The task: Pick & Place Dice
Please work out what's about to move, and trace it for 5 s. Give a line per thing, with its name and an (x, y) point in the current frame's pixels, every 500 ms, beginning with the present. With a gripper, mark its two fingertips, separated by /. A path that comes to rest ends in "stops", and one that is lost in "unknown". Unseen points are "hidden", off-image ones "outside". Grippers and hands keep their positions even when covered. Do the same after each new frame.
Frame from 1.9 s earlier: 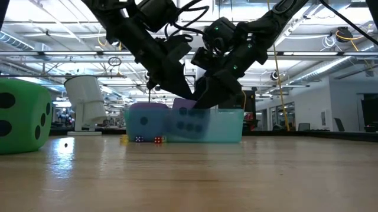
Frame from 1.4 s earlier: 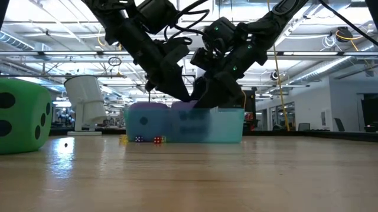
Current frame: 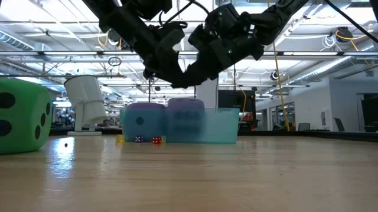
robot's left gripper: (187, 85)/(187, 85) (181, 70)/(181, 70) (124, 96)/(124, 96) (123, 114)/(123, 114) (129, 123)/(129, 123) (129, 123)/(129, 123) (130, 123)/(130, 123) (129, 123)/(129, 123) (130, 123)/(130, 123) (125, 113)/(125, 113) (115, 77)/(115, 77)
robot's right gripper: (175, 80)/(171, 86) (181, 76)/(182, 78) (201, 84)/(203, 87) (209, 100)/(209, 101) (208, 114)/(208, 114) (202, 112)/(202, 112) (200, 110)/(200, 110) (198, 106)/(198, 106) (202, 111)/(202, 111) (203, 112)/(203, 112) (213, 72)/(213, 72)

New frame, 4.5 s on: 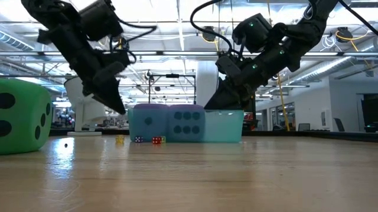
robot's left gripper: (125, 113)/(125, 113) (115, 77)/(115, 77) (107, 34)/(107, 33) (106, 23)/(106, 23) (88, 33)/(88, 33) (86, 43)/(86, 43) (85, 41)/(85, 41) (88, 51)/(88, 50) (77, 46)/(76, 46) (39, 20)/(39, 19) outside
robot's right gripper: (203, 112)/(203, 112) (213, 72)/(213, 72) (257, 46)/(257, 46) (264, 53)/(264, 53) (265, 61)/(265, 61) (265, 69)/(265, 69) (264, 71)/(264, 71) (264, 70)/(264, 70) (264, 70)/(264, 70) (264, 66)/(264, 66) (262, 67)/(262, 67)

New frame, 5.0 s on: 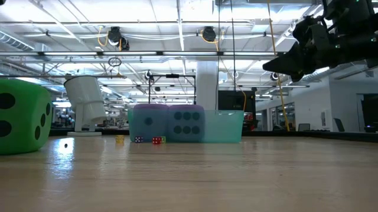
large green foam die: (11, 116) (39, 117) (61, 118) (61, 118) (93, 118) (158, 118) (184, 118) (188, 118) (210, 120) (221, 120) (232, 121)
robot's left gripper: outside outside (33, 68)/(33, 68) (17, 91)/(17, 91) (64, 93)/(64, 93) (126, 96)/(126, 96) (165, 86)/(165, 86) (141, 57)/(140, 56) (191, 116)/(191, 116) (207, 97)/(207, 97) (159, 68)/(159, 68)

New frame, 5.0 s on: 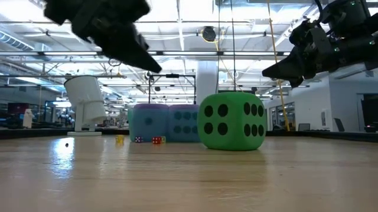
large green foam die: (232, 121) (232, 121) (232, 121) (232, 121) (232, 121) (227, 119) (221, 116) (221, 119) (221, 121) (219, 114) (216, 107)
robot's left gripper: (159, 68)/(159, 68) (129, 66)/(129, 66) (123, 63)/(122, 62) (117, 63)/(116, 63) (116, 65)/(115, 64) (114, 69)/(113, 69) stops
robot's right gripper: (261, 73)/(261, 73) (242, 68)/(242, 68) (223, 44)/(211, 51) (239, 46)/(207, 62) (242, 75)/(209, 81) (241, 113)/(205, 112) (251, 115)/(215, 120) (221, 94)/(203, 90) (228, 88)/(202, 84) (228, 92)/(203, 95) (237, 110)/(210, 110)

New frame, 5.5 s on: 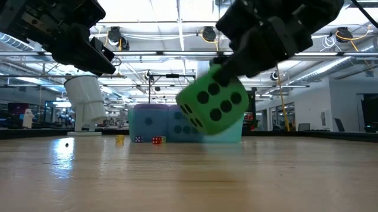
large green foam die: (213, 100) (172, 99) (131, 112) (124, 116) (140, 120) (149, 122) (151, 122) (170, 121) (177, 121) (189, 121) (204, 121)
robot's left gripper: (113, 69)/(112, 69) (113, 69)/(112, 69) (112, 71)/(111, 70) (97, 77)/(96, 76) (107, 99)/(107, 99) (141, 95)/(141, 95) (126, 85)/(126, 85) (143, 104)/(143, 104) (147, 97)/(146, 97) (160, 112)/(160, 112) (185, 108)/(185, 108)
robot's right gripper: (208, 77)/(192, 88) (175, 47)/(174, 58) (176, 50)/(175, 63) (189, 57)/(180, 70) (196, 67)/(185, 78) (192, 75)/(186, 79) (194, 77)/(189, 82) (193, 75)/(189, 82) (202, 68)/(182, 68) (201, 70)/(180, 71) (215, 90)/(188, 85)

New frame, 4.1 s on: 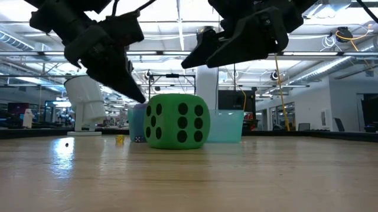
large green foam die: (177, 121) (192, 121) (207, 121) (213, 121) (213, 121) (212, 119) (211, 120) (211, 121) (211, 121) (211, 121) (204, 120)
robot's left gripper: (144, 99)/(144, 99) (166, 112)/(166, 112) (187, 111)/(187, 111) (187, 113)/(187, 113) (181, 94)/(181, 94) (179, 96)/(179, 96) (176, 99)/(176, 99) (175, 100)/(175, 100) (177, 100)/(177, 100) (180, 107)/(180, 107) (179, 108)/(179, 108)
robot's right gripper: (202, 64)/(181, 66) (203, 79)/(182, 77) (217, 89)/(189, 85) (204, 57)/(187, 70) (216, 60)/(193, 74) (223, 73)/(198, 88) (206, 81)/(188, 88) (206, 71)/(187, 82) (211, 90)/(193, 91) (216, 138)/(198, 132) (196, 108)/(181, 107)

